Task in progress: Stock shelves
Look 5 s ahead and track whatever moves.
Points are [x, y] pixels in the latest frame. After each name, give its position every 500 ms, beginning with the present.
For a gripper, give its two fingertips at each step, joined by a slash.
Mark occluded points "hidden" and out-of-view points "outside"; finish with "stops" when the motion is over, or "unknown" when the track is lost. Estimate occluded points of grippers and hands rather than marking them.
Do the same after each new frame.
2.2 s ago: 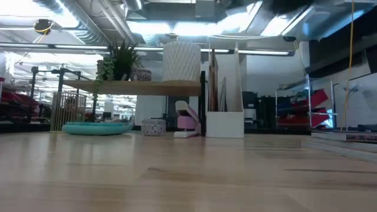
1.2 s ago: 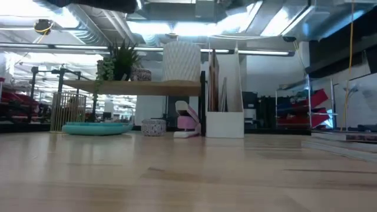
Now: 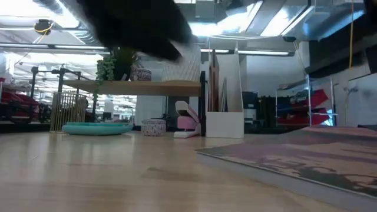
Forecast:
peach patterned notebook: [312, 160] [312, 160] [313, 142] [299, 67] [262, 32] [237, 13] [230, 47] [226, 59] [225, 77] [225, 85] [224, 86]
left gripper: [178, 59]/[192, 41] [247, 148]/[254, 141] [253, 154]/[261, 147] outside outside outside outside outside outside outside outside
right gripper: outside outside outside [361, 40]/[363, 49] outside outside [227, 25]/[232, 27] [226, 35]/[230, 38] [226, 47]/[231, 49] [221, 50]/[235, 52] [225, 30]/[237, 33]

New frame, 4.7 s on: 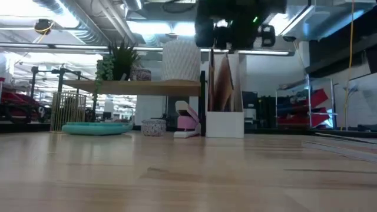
peach patterned notebook: [224, 86] [224, 86] [223, 88] [224, 89] [225, 89] [224, 89] [223, 88] [223, 88] [225, 89] [223, 69] [227, 38]
right gripper: [219, 49]/[237, 51] [229, 18]/[237, 21] [222, 59]/[232, 57] [218, 69]/[227, 67] [219, 68]/[228, 67] [218, 65]/[228, 66] [218, 64]/[227, 65] [217, 65]/[226, 66] [221, 68]/[227, 68] [218, 45]/[221, 44] outside

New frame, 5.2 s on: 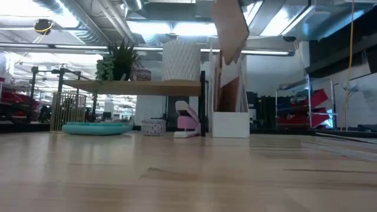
peach patterned notebook: [230, 27] [227, 35] [225, 53] [225, 69] [226, 65] [225, 43] [222, 34] [218, 36] [216, 34] [217, 33] [228, 39]
right gripper: outside [225, 4]/[229, 4] [222, 18]/[226, 18] [220, 34]/[224, 34] [218, 28]/[223, 28] [216, 10]/[220, 10] outside outside outside outside outside

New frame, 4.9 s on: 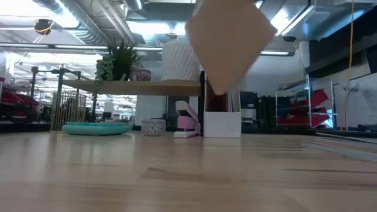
peach patterned notebook: [229, 39] [227, 42] [227, 37] [227, 19] [225, 15] [220, 22] [217, 28] [221, 40] [220, 79] [225, 93] [226, 94]
brown folder: [213, 91] [214, 91] [215, 91] [216, 91] [217, 91] [217, 91] [219, 91] [226, 91] [229, 91] stops
right gripper: outside [225, 3]/[229, 3] outside outside outside outside outside [216, 7]/[220, 7] [213, 17]/[225, 17] outside outside

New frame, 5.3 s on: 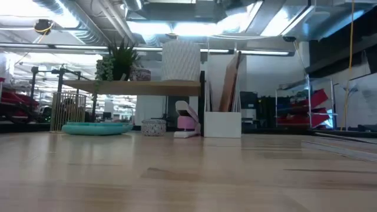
teal notebook: [353, 144] [315, 146] [313, 146] [309, 145] [299, 142] [276, 99] [236, 50] [225, 38] [220, 35] [223, 29] [224, 30]
orange and dark green notebook: [350, 151] [330, 155] [329, 155] [331, 155] [337, 155] [336, 155] [324, 154] stops
left gripper: outside [197, 28]/[204, 21] [244, 84]/[258, 69] [276, 126]/[296, 105] [286, 145]/[310, 122] outside outside outside outside outside outside
right gripper: outside [299, 130]/[306, 132] [330, 129]/[337, 133] [345, 124]/[357, 132] [337, 111]/[360, 130] [310, 62]/[318, 79] [244, 11]/[249, 14] [229, 0]/[234, 1] [227, 0]/[232, 1] outside [222, 6]/[226, 6]

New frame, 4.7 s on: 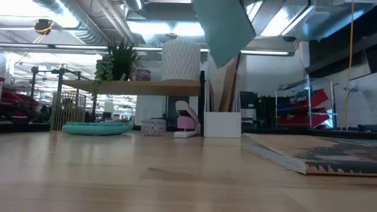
peach patterned notebook: [226, 94] [227, 94] [231, 94] [234, 94] [237, 94] [239, 94] [240, 94] [240, 94] hidden hidden hidden
teal notebook: [224, 25] [224, 33] [224, 58] [224, 80] [224, 92] [225, 93] [226, 93] [226, 93] hidden hidden hidden
white file holder: [223, 97] [223, 97] [225, 97] [228, 97] [231, 97] [232, 97] [232, 97] [232, 97] [232, 97] [232, 97] hidden
brown folder: [230, 91] [231, 91] [235, 91] [239, 91] [243, 91] [244, 91] [244, 91] [244, 91] hidden hidden hidden
left gripper: outside outside outside outside outside outside outside [282, 104]/[303, 86] [277, 135]/[299, 127] [274, 142]/[293, 136] [278, 143]/[296, 135]
right gripper: outside [222, 6]/[226, 6] [223, 32]/[228, 32] [224, 54]/[229, 55] [222, 52]/[231, 54] [220, 20]/[232, 21] outside outside [368, 122]/[373, 126] [365, 93]/[371, 97] outside

